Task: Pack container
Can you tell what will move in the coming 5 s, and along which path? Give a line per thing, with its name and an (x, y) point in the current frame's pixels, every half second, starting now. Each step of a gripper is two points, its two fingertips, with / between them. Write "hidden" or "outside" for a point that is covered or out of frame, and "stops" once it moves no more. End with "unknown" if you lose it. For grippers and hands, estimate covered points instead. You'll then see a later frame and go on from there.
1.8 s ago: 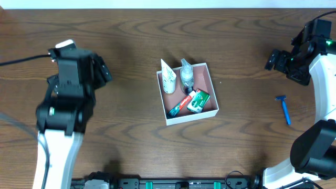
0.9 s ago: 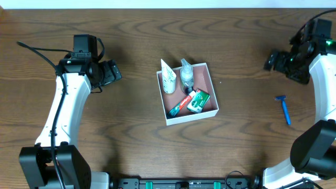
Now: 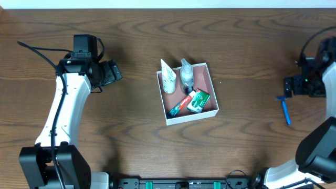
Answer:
blue disposable razor: (285, 109) (285, 109) (285, 109) (285, 109) (285, 107) (285, 98) (286, 90) (267, 76) (227, 58) (214, 69) (210, 77)
robot's right gripper: (286, 95)/(314, 95) (274, 113)/(298, 112) (274, 109)/(298, 106) (274, 110)/(296, 107) (273, 109)/(291, 107) (278, 109)/(284, 108) (282, 105)/(282, 105) (271, 56)/(271, 56) (223, 52)/(223, 52) (214, 72)/(214, 72) (209, 75)/(209, 75)

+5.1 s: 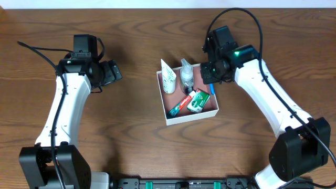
blue disposable razor: (209, 78) (208, 78) (205, 80) (203, 82) (203, 83) (203, 85) stops
robot's right gripper: (208, 76)/(209, 76) (208, 74)/(208, 74) (202, 80)/(203, 80) (202, 80)/(202, 80) (202, 80)/(202, 80) (202, 80)/(204, 79) (201, 80)/(204, 79) (203, 75)/(205, 74) (249, 58)/(275, 59) (286, 65)/(316, 74) (277, 61)/(305, 71)

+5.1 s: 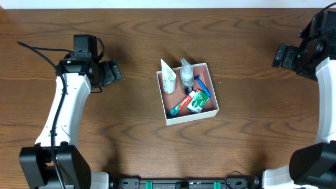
robot's left gripper: (92, 80)/(116, 71) (92, 80)/(116, 71) (92, 81)/(116, 72) (92, 82)/(117, 75) (88, 95)/(116, 92) (93, 103)/(121, 105) (88, 104)/(118, 108) (90, 102)/(121, 107) (93, 102)/(122, 106) (94, 105)/(122, 108) (94, 105)/(122, 108)

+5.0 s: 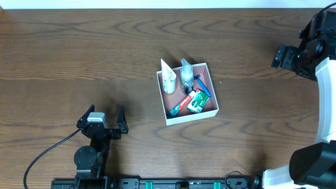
robot's right gripper: (276, 62)/(303, 71) (275, 62)/(303, 71) (276, 62)/(303, 71) (283, 72)/(314, 83) (273, 106)/(304, 116) (258, 93)/(288, 95) (254, 101)/(283, 102) (251, 103)/(278, 104) (249, 104)/(276, 106) stops

